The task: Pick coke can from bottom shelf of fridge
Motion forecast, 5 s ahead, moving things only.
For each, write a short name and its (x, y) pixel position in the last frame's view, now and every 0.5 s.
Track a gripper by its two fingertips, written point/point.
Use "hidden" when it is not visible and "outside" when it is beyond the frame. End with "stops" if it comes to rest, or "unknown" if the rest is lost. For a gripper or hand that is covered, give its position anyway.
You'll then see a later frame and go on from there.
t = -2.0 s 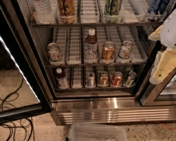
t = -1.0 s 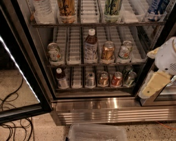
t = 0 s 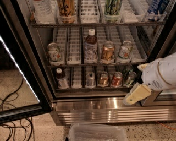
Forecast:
robot gripper: (125, 103)/(138, 67) (116, 108)/(136, 80) (112, 106)/(135, 82) (111, 105)/(136, 82) (109, 103)/(137, 88) (109, 100)/(139, 92) (111, 94)/(142, 90) (111, 93)/(141, 89) (112, 88)/(139, 88) (115, 86)/(141, 88) (115, 85)/(141, 88)

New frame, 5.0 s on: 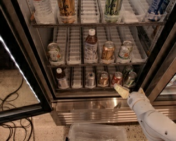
robot gripper: (115, 85)/(141, 88) (112, 84)/(136, 87) (111, 85)/(131, 86) (110, 86)/(133, 88) (108, 86)/(135, 89) (106, 87)/(133, 91) (103, 88)/(129, 93) (104, 87)/(125, 93) (106, 88)/(122, 92) (107, 86)/(123, 90) (108, 85)/(125, 88)

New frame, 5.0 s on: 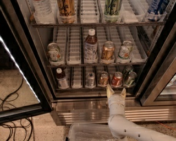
robot gripper: (108, 85)/(125, 88) (109, 83)/(124, 87) (109, 83)/(124, 86) (109, 81)/(125, 85) (111, 80)/(126, 84) (111, 79)/(127, 83) (111, 77)/(126, 80) (111, 76)/(124, 78) stops

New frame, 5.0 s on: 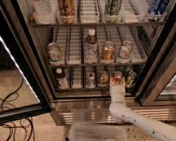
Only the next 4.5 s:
red coke can: (117, 79) (119, 79) (121, 79) (124, 79) (129, 75) (129, 74) (130, 74) (124, 74) (119, 73) (116, 72)
robot gripper: (111, 76)/(123, 77) (113, 76)/(126, 78) (115, 76)/(128, 78) (119, 74)/(131, 77) (124, 70)/(135, 74) (124, 69)/(135, 73) (125, 69)/(135, 72) (119, 69)/(129, 72) (115, 68)/(125, 70) (112, 68)/(122, 69)

